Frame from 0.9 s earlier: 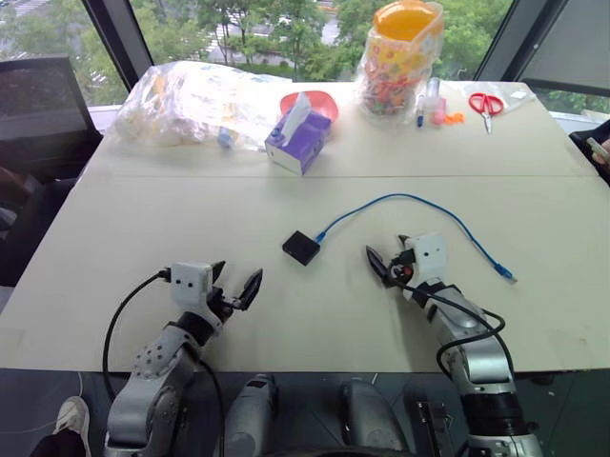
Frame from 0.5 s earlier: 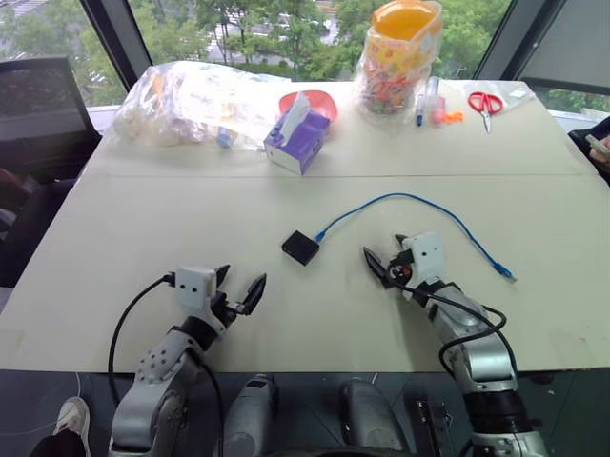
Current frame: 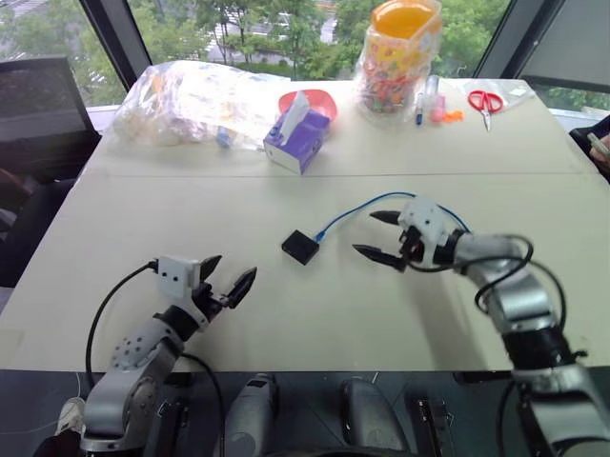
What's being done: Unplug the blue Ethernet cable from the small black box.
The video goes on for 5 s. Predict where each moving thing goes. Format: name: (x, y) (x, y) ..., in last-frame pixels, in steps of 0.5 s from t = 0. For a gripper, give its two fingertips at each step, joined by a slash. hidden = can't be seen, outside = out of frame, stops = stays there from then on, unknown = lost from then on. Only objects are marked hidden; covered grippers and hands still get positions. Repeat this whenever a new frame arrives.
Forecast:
small black box: (300, 248) (299, 248) (297, 246) (294, 246) (275, 216) (275, 208) (276, 201) (279, 202) (280, 206) (280, 223) (279, 219)
blue Ethernet cable: (417, 222) (417, 222) (416, 220) (413, 219) (398, 212) (403, 217) (404, 218) (405, 221) (406, 224) (408, 231) (408, 233)
left gripper: (222, 255)/(256, 267) (225, 249)/(259, 263) (226, 249)/(262, 261) (224, 246)/(262, 258) (205, 224)/(243, 233) (228, 205)/(260, 215) (250, 205)/(271, 215) (263, 205)/(274, 212) (270, 209)/(275, 214) (270, 223)/(272, 229) (270, 220)/(272, 227)
right gripper: (352, 245)/(369, 214) (333, 240)/(319, 205) (326, 239)/(306, 209) (319, 235)/(309, 224) (304, 208)/(302, 205) (309, 203)/(307, 200) (309, 205)/(308, 194) (309, 215)/(308, 195) (312, 237)/(311, 197) (322, 231)/(320, 204) (308, 247)/(305, 221)

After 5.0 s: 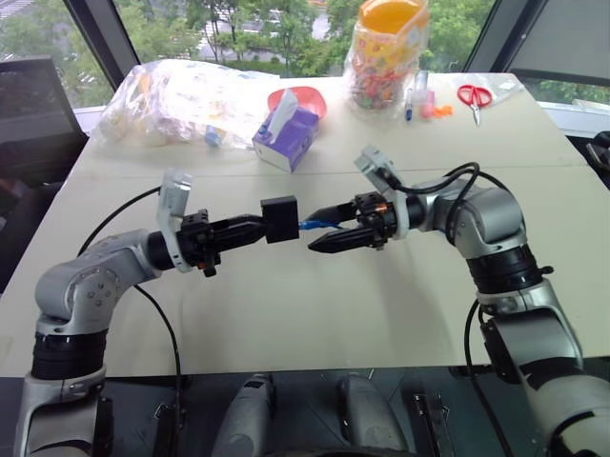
small black box: (279, 219) (285, 220) (286, 227) (287, 229) (285, 232) (285, 232) (286, 229) (284, 228) (284, 227) (293, 217) (301, 210)
blue Ethernet cable: (408, 233) (412, 238) (412, 240) (413, 241) (411, 242) (411, 243) (411, 242) (411, 241) (417, 239) (439, 233) (456, 228)
left gripper: (270, 220)/(272, 227) (273, 218)/(274, 227) (274, 224)/(275, 233) (274, 227)/(275, 236) (273, 229)/(274, 238) (273, 229)/(274, 238) (273, 227)/(274, 236) (272, 226)/(273, 235) (274, 224)/(276, 233) (284, 216)/(289, 224) (295, 210)/(301, 218)
right gripper: (308, 247)/(305, 221) (302, 238)/(303, 229) (303, 245)/(304, 229) (303, 248)/(304, 228) (302, 244)/(303, 235) (302, 244)/(302, 236) (303, 246)/(303, 231) (303, 245)/(303, 233) (310, 238)/(315, 226) (334, 220)/(346, 201) (357, 203)/(380, 178)

